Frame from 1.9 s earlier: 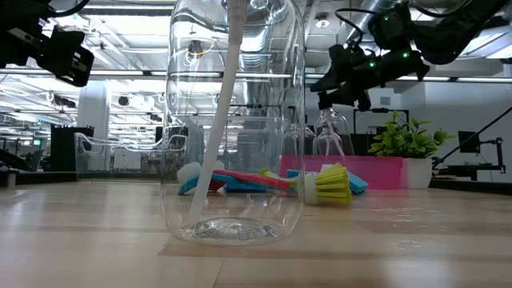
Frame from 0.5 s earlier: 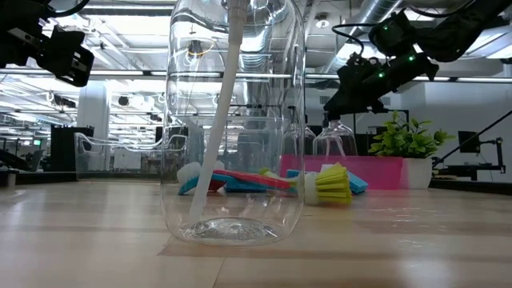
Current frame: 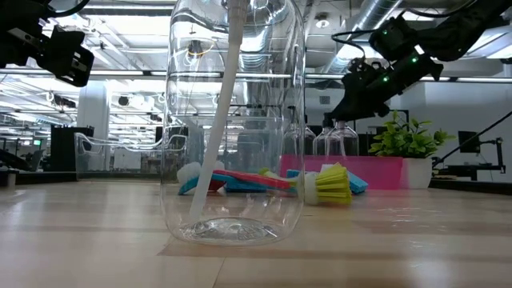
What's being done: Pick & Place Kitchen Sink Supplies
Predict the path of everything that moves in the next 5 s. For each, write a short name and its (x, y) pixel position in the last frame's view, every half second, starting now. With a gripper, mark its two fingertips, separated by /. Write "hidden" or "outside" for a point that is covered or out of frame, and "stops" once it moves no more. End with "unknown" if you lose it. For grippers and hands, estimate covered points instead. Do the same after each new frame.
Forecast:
right gripper: (330, 116)/(336, 120) (332, 114)/(337, 119) (346, 100)/(354, 106) (344, 77)/(345, 91) (341, 60)/(338, 77) (352, 46)/(347, 66) (369, 34)/(377, 50) (344, 30)/(363, 41) (318, 18)/(340, 32) (284, 16)/(308, 26) (260, 4)/(280, 22)

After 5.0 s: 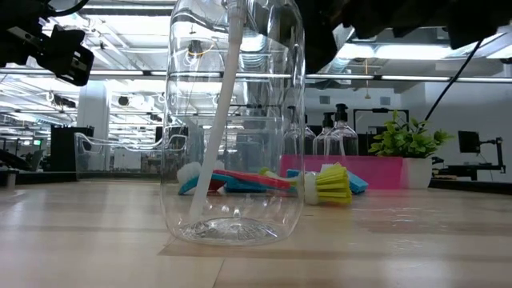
right gripper: (260, 4)/(280, 22) (252, 0)/(272, 11) (252, 0)/(271, 11) (252, 0)/(270, 11) (252, 0)/(270, 11) (252, 0)/(270, 11) (252, 0)/(270, 11) (223, 0)/(234, 6) (220, 0)/(228, 0) stops

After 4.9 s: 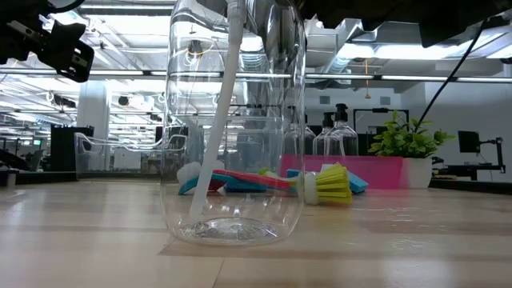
clear pump bottle: (234, 114) (234, 114) (241, 110) (246, 70) (358, 28) (391, 8) (379, 19) (366, 41) (356, 72) (355, 88) (356, 102)
right gripper: (220, 0)/(226, 0) (226, 0)/(232, 0) (238, 0)/(244, 0) outside outside outside outside (352, 19)/(365, 22) (346, 39)/(358, 42) (343, 58)/(353, 60) (345, 70)/(356, 72)

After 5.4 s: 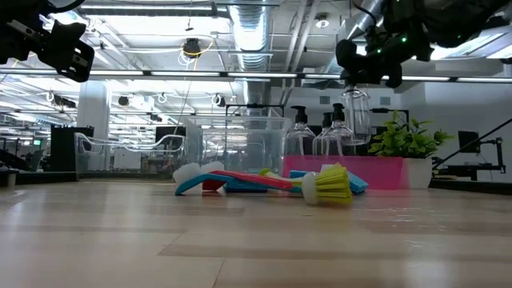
clear pump bottle: (354, 112) (358, 118) (358, 126) (358, 135) (357, 140) (356, 145) (355, 147) (355, 145) (355, 146) stops
right gripper: (344, 79)/(355, 82) (346, 83)/(358, 86) (348, 92)/(359, 95) (349, 100)/(361, 103) (348, 105)/(359, 109) (347, 110)/(358, 113) (347, 112)/(358, 115) (347, 109)/(359, 112) (347, 110)/(359, 114) (346, 113)/(358, 116) (346, 115)/(358, 118)

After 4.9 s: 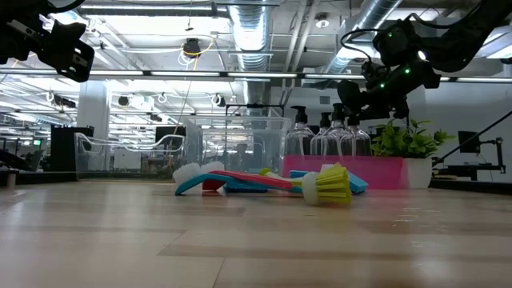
right gripper: (346, 114)/(358, 118) (347, 116)/(360, 120) (352, 112)/(367, 115) (357, 96)/(371, 101) (358, 73)/(368, 82) (375, 37)/(380, 52) (387, 7)/(380, 28) (396, 0)/(387, 14) (396, 0)/(387, 14) (397, 0)/(388, 14) (403, 0)/(393, 16)

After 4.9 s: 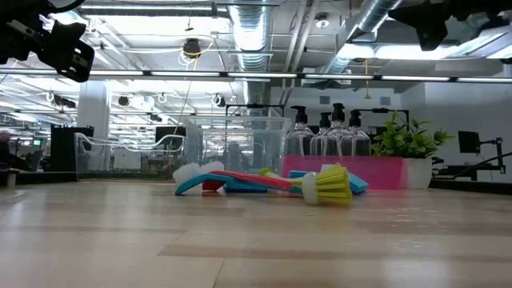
right gripper: (397, 0)/(388, 14) (430, 2)/(415, 26) (418, 25)/(404, 44) (415, 46)/(401, 64) (415, 50)/(401, 68) stops

